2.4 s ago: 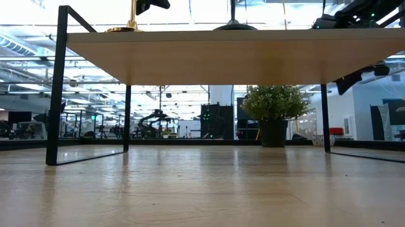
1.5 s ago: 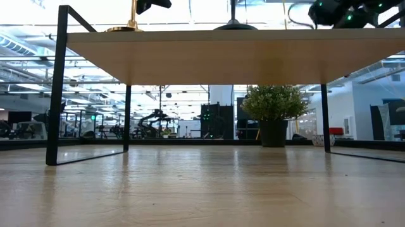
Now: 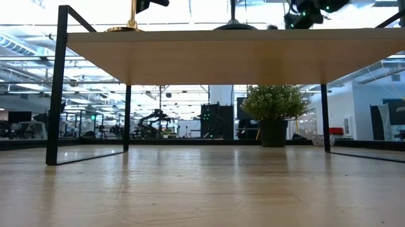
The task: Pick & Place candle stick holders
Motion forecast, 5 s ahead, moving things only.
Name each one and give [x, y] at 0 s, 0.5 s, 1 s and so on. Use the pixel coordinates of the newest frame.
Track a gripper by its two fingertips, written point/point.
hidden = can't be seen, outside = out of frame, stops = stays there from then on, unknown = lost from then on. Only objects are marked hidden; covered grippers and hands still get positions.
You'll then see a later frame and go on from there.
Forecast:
right gripper: [282, 68]/[304, 71] [287, 88]/[306, 91] [294, 105]/[308, 107] [303, 107]/[315, 108] [300, 106]/[317, 108] [312, 117]/[330, 115] [317, 122]/[336, 118] [312, 117]/[330, 115] [307, 112]/[324, 112] [282, 96]/[295, 97] [276, 73]/[293, 75]
left gripper: [137, 13]/[167, 6] [137, 13]/[167, 6] [137, 12]/[167, 6] [137, 11]/[165, 4] [137, 10]/[163, 5] [133, 12]/[155, 9] [131, 13]/[151, 11] [133, 14]/[152, 13] [134, 15]/[153, 14] [133, 15]/[152, 15] [131, 15]/[150, 15]

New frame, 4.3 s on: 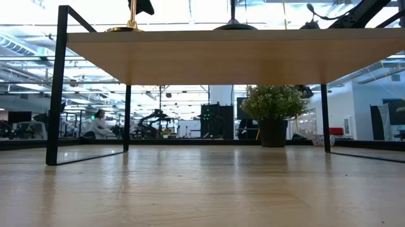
right gripper: [285, 105]/[297, 106] [276, 79]/[292, 80] [278, 65]/[298, 66] [290, 84]/[309, 86] [299, 102]/[317, 105] [294, 102]/[313, 105] [290, 101]/[309, 105] [285, 102]/[304, 106] [280, 105]/[297, 109] [276, 110]/[290, 113] [277, 120]/[289, 123]
left gripper: [134, 15]/[153, 15] [132, 15]/[150, 15] [130, 16]/[149, 16] [130, 15]/[149, 15] [131, 15]/[149, 14] [130, 15]/[148, 14] [130, 15]/[147, 14] [130, 15]/[147, 14] stops

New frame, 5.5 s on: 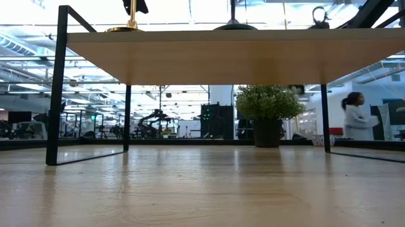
right gripper: [273, 106]/[286, 108] [295, 108]/[311, 108] [316, 109]/[336, 108] [319, 117]/[340, 116] [316, 123]/[335, 124] [315, 128]/[333, 128] [313, 134]/[330, 134] [314, 134]/[331, 134] [315, 136]/[331, 136] [315, 137]/[332, 137] [316, 139]/[334, 140]

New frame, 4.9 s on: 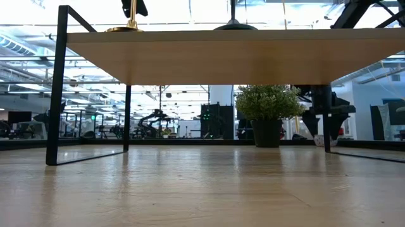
left gripper: [127, 17]/[146, 16] [126, 18]/[143, 16] [127, 17]/[145, 15] [124, 20]/[143, 19] [117, 17]/[139, 16] [111, 12]/[133, 11] [107, 8]/[131, 7] stops

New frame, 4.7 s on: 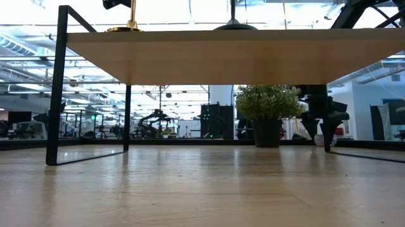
right gripper: [314, 140]/[329, 145] [314, 140]/[330, 145] [315, 141]/[331, 145] [315, 142]/[333, 145] [318, 140]/[337, 140] [322, 135]/[342, 133] [323, 136]/[346, 138] [316, 131]/[337, 133] [313, 130]/[337, 131] [313, 134]/[343, 135] [316, 140]/[345, 144]
left gripper: [106, 9]/[131, 8] [105, 9]/[130, 9] [104, 9]/[130, 9] [104, 9]/[130, 9] [105, 9]/[131, 9] [106, 9]/[131, 9] [106, 9]/[131, 9] [107, 16]/[129, 15] [102, 16]/[126, 13] [94, 9]/[122, 5] [93, 9]/[121, 6]

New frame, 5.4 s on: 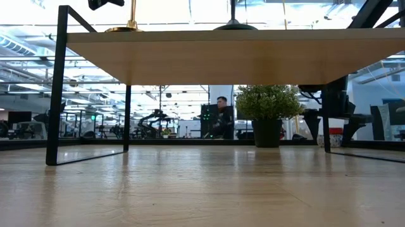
small patterned candle holder: [329, 141] [329, 141] [329, 141] [329, 141] [329, 141] [330, 141] [332, 141] [333, 140] [327, 134] [318, 117] hidden
right gripper: [316, 143]/[342, 147] [316, 143]/[342, 147] [316, 143]/[341, 148] [316, 144]/[339, 148] [316, 144]/[338, 148] [318, 144]/[340, 148] [320, 144]/[343, 148] [321, 144]/[343, 148] [315, 137]/[337, 141] [306, 111]/[327, 119] [306, 86]/[328, 92]

